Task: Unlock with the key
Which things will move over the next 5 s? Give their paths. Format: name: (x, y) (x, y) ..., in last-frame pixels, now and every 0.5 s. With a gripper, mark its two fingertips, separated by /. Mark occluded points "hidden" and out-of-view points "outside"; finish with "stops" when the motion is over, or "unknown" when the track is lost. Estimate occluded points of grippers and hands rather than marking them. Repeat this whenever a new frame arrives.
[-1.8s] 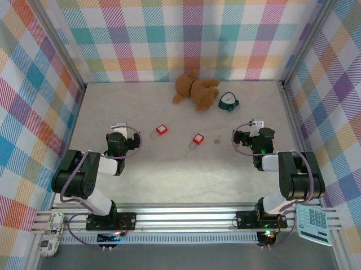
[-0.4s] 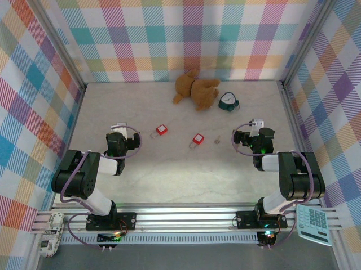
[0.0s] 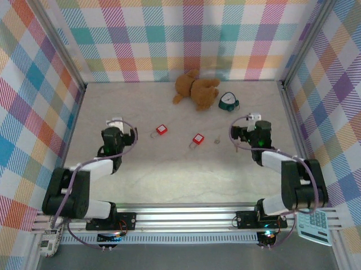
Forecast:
robot's left gripper: (112, 129)/(132, 128) (97, 119)/(113, 109) (139, 144)/(149, 138) (151, 148)/(163, 144) (152, 148)/(163, 144) (152, 148)/(163, 144) (151, 148)/(162, 144) (149, 151)/(160, 147) stops
robot's right gripper: (234, 126)/(253, 125) (232, 101)/(246, 104) (236, 136)/(242, 138) (236, 139)/(243, 141) (236, 143)/(242, 144) (240, 143)/(244, 144) (241, 144)/(244, 145) (239, 147)/(243, 148) (240, 144)/(245, 146) (229, 137)/(234, 137) (232, 138)/(236, 138)

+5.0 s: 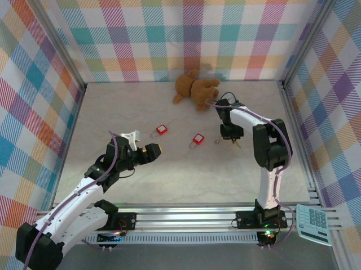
small metal key with ring: (236, 143) (236, 143) hidden hidden hidden hidden hidden hidden (187, 146) (187, 146) (184, 146)
robot's left gripper: (149, 152)/(161, 148) (149, 152)/(161, 149) (149, 153)/(160, 149) (146, 151)/(158, 148) (173, 150)/(184, 160) (182, 139)/(194, 152) (184, 140)/(193, 149) (187, 142)/(190, 146) (187, 145)/(188, 146) (187, 149)/(187, 150) (187, 145)/(187, 146)
robot's right gripper: (232, 138)/(236, 138) (230, 137)/(234, 137) (233, 138)/(234, 138) (228, 127)/(228, 127) (204, 132)/(204, 132) (189, 135)/(189, 135) (183, 138)/(184, 138) (183, 139)/(183, 139) (186, 138)/(186, 138) (192, 140)/(192, 140) (199, 131)/(206, 130)

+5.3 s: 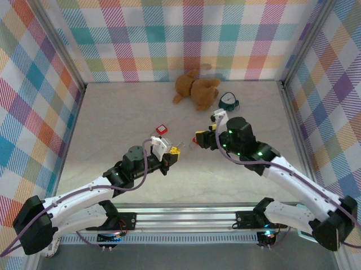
small metal key with ring: (180, 145) (180, 146) (181, 147) (181, 148) (182, 144) (190, 138) (208, 140) (225, 143) stops
robot's left gripper: (179, 151)/(180, 151) (180, 155)/(181, 156) (182, 154)/(182, 154) (182, 153)/(182, 153) (175, 145)/(179, 150) (157, 140)/(166, 141) (176, 129)/(186, 132) (194, 133)/(205, 138) (191, 136)/(202, 143) (190, 135)/(201, 143) (188, 135)/(200, 142)
robot's right gripper: (197, 133)/(209, 128) (183, 145)/(188, 138) (179, 147)/(181, 144) (178, 145)/(179, 144) (181, 138)/(181, 138) (189, 130)/(190, 130) (216, 130)/(217, 130) (227, 134)/(227, 134) stops

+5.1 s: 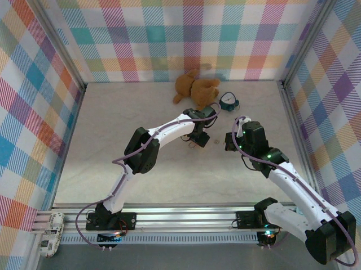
small metal key with ring: (225, 143) (225, 143) (223, 143) (221, 142) (221, 142) (221, 141) (219, 142) (209, 145) (199, 148) (191, 151) (189, 149)
red padlock: (196, 140) (193, 142) (181, 155) (174, 161) (174, 162) (174, 162) (175, 161) (179, 158) (182, 155) stops
robot's left gripper: (189, 135)/(201, 142) (193, 138)/(200, 143) (175, 154)/(181, 159) (166, 160)/(176, 166) (170, 160)/(178, 166) (172, 160)/(180, 165) (170, 160)/(176, 164) (176, 154)/(181, 158) (180, 153)/(185, 159) stops
robot's right gripper: (227, 135)/(227, 135) (227, 135)/(227, 135) (225, 135)/(226, 135) (223, 134)/(223, 134) (223, 134)/(223, 134) (222, 133)/(223, 133) (222, 134)/(222, 134) (214, 136)/(214, 136) (202, 141)/(202, 141) (193, 144)/(193, 144) (190, 141)/(190, 141)

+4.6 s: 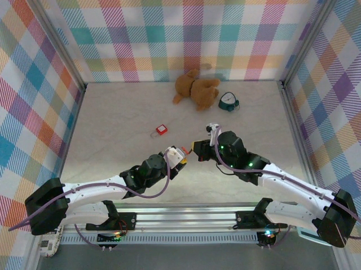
small metal key with ring: (191, 151) (188, 149) (186, 148) (183, 148) (182, 149) hidden hidden (180, 149) (181, 142) (188, 142) (195, 151)
red padlock: (182, 154) (181, 153) (180, 153) (179, 153) (178, 154) hidden hidden (176, 154) hidden (182, 142) (187, 149)
robot's left gripper: (179, 152)/(185, 158) (179, 152)/(184, 158) (178, 152)/(183, 158) (176, 153)/(181, 158) (174, 152)/(180, 158) (173, 156)/(178, 161) (172, 155)/(178, 161) (174, 154)/(180, 159) (173, 148)/(179, 154) (178, 136)/(182, 142) (187, 146)/(188, 150)
robot's right gripper: (193, 144)/(193, 144) (189, 140)/(189, 140) (187, 141)/(187, 141) (184, 142)/(184, 142) (182, 142)/(182, 142) (179, 146)/(179, 146) (176, 149)/(176, 149) (180, 153)/(183, 151) (194, 147)/(202, 144) (211, 133)/(220, 134) (200, 145)/(206, 145)

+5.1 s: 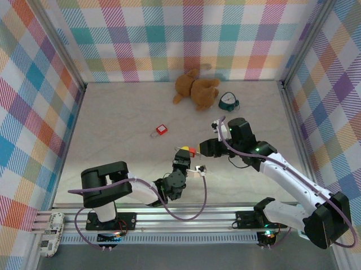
small metal key with ring: (197, 153) (197, 153) (195, 155) (195, 149) (195, 146) hidden hidden hidden hidden hidden hidden
red padlock: (188, 151) (187, 151) (186, 152) (186, 147) (186, 144) stops
robot's left gripper: (187, 148)/(187, 152) (186, 148)/(187, 152) (185, 149)/(186, 153) (183, 146)/(184, 150) (185, 141)/(186, 144) (186, 140)/(187, 144) (185, 141)/(187, 145) (185, 141)/(187, 145) (186, 144)/(188, 150) (182, 145)/(187, 155) (173, 134)/(182, 149)
robot's right gripper: (199, 147)/(204, 146) (197, 152)/(202, 151) (199, 151)/(204, 149) (199, 140)/(207, 144) (193, 140)/(196, 149) (189, 145)/(191, 150) (188, 145)/(191, 150) (188, 144)/(190, 149) (189, 145)/(192, 149) (191, 143)/(193, 147) (193, 143)/(196, 145)

